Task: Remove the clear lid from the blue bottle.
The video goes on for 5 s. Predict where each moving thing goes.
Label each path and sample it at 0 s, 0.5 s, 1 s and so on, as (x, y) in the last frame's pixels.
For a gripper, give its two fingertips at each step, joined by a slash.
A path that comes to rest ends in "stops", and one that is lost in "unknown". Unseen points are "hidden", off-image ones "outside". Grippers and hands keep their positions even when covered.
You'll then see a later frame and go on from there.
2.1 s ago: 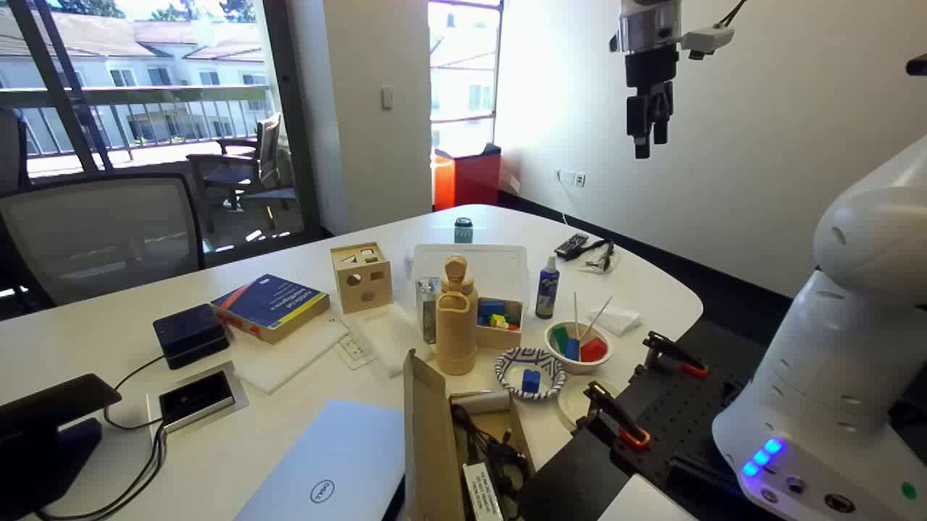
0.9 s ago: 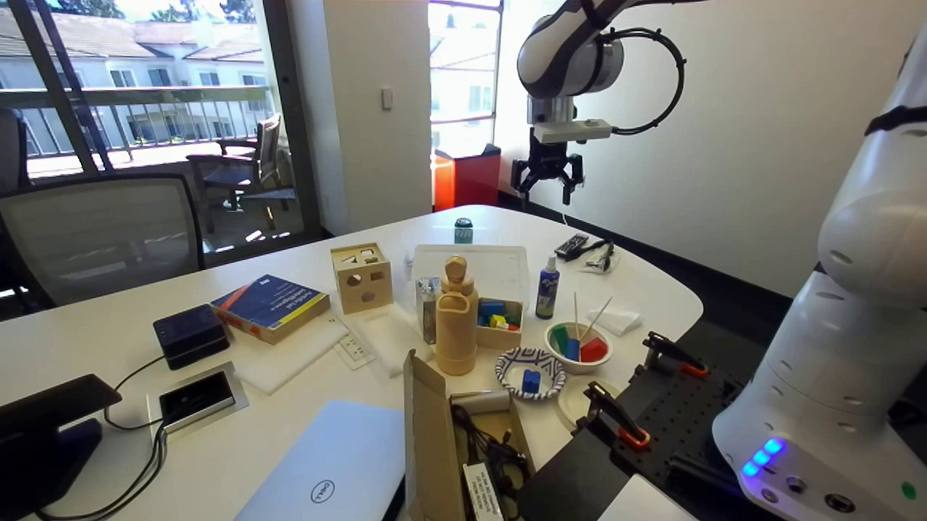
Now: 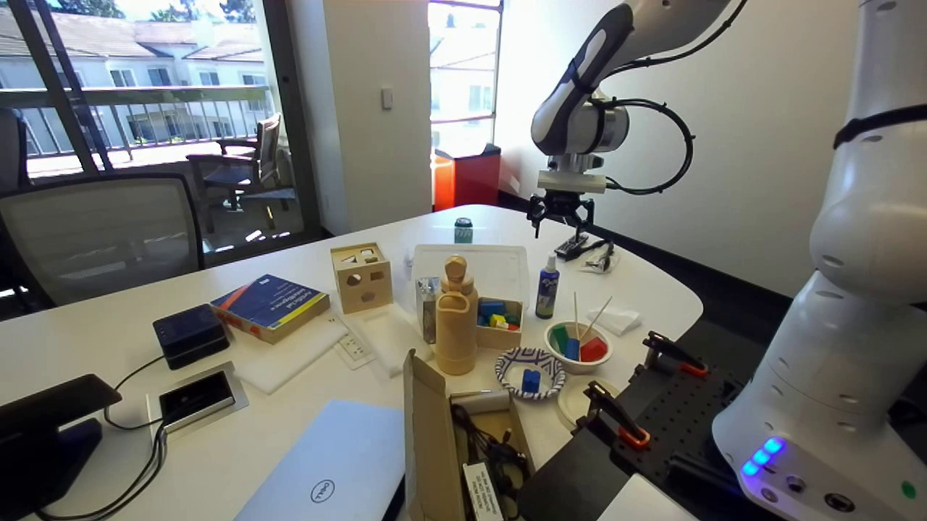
blue spray bottle: (547, 291) (547, 291) (547, 291) (547, 291) (547, 291) (545, 290) (543, 284) (543, 278) (546, 285) (550, 283) (551, 272)
clear bottle lid: (552, 262) (552, 262) (552, 262) (552, 262) (550, 262) (550, 261) (549, 255) (547, 248) (547, 255) (551, 253) (552, 243)
gripper: (575, 241)/(539, 237) (572, 254)/(537, 249) (568, 258)/(534, 252) (563, 259)/(535, 254) (555, 261)/(546, 260) (557, 261)/(548, 260) (555, 252)/(546, 250) (552, 245)/(543, 244) (551, 255)/(542, 254) (557, 252)/(548, 250) (558, 243)/(549, 241)

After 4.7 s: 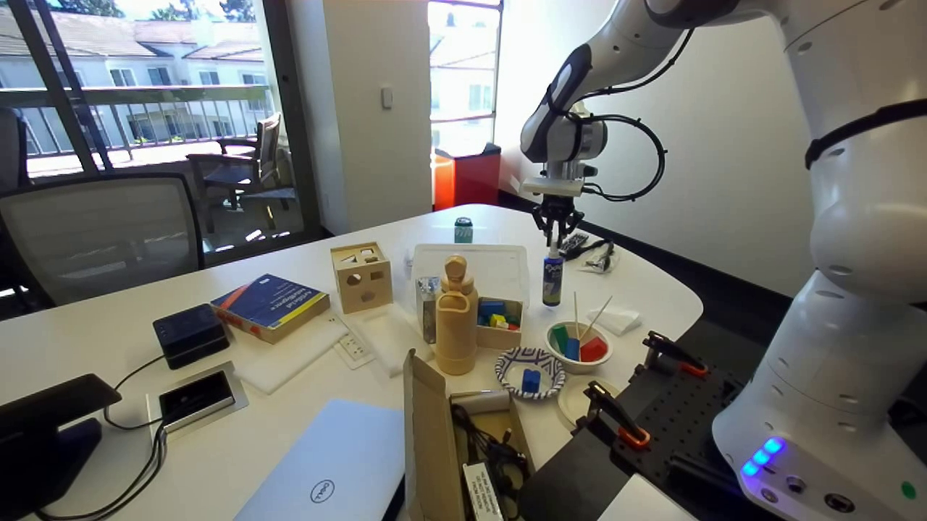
blue spray bottle: (552, 278) (550, 268) (550, 265) (549, 278) (546, 263) (552, 232) (565, 201) (567, 229) (562, 265) (555, 273) (545, 301)
clear bottle lid: (553, 249) (552, 239) (553, 236) (551, 250) (550, 235) (557, 201) (570, 165) (569, 191) (563, 231) (558, 242) (557, 238)
gripper: (559, 248)/(550, 246) (558, 237)/(549, 236) (558, 235)/(550, 233) (557, 249)/(548, 248) (552, 244)/(544, 242) (561, 202)/(552, 200) (578, 159)/(568, 157) (575, 186)/(564, 186) (568, 236)/(559, 235) (562, 237)/(553, 236) (560, 239)/(552, 237)

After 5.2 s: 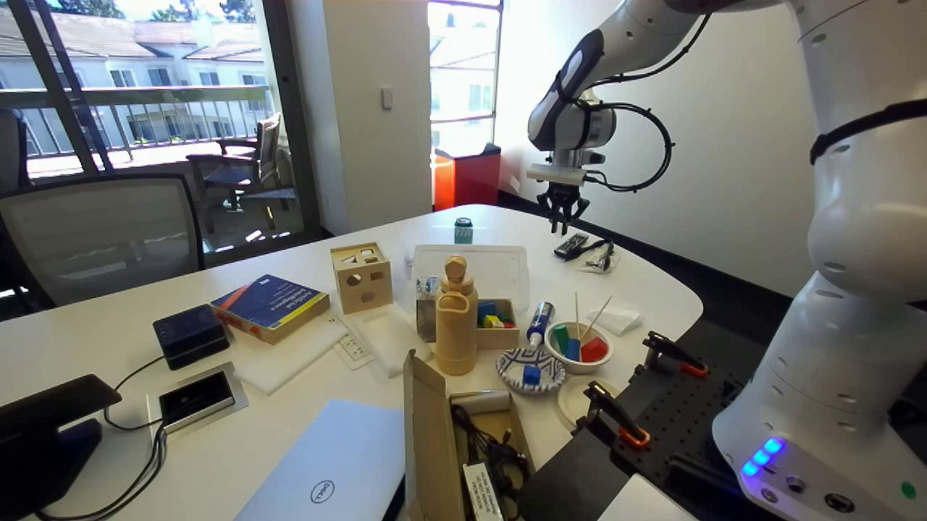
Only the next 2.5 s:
clear bottle lid: (559, 234) (559, 235) (556, 251) (553, 277) (551, 288) (549, 295)
gripper: (564, 234)/(555, 232) (563, 232)/(555, 231) (561, 247)/(553, 245) (559, 285)/(552, 282) (557, 295)/(549, 291) (566, 290)/(542, 281)

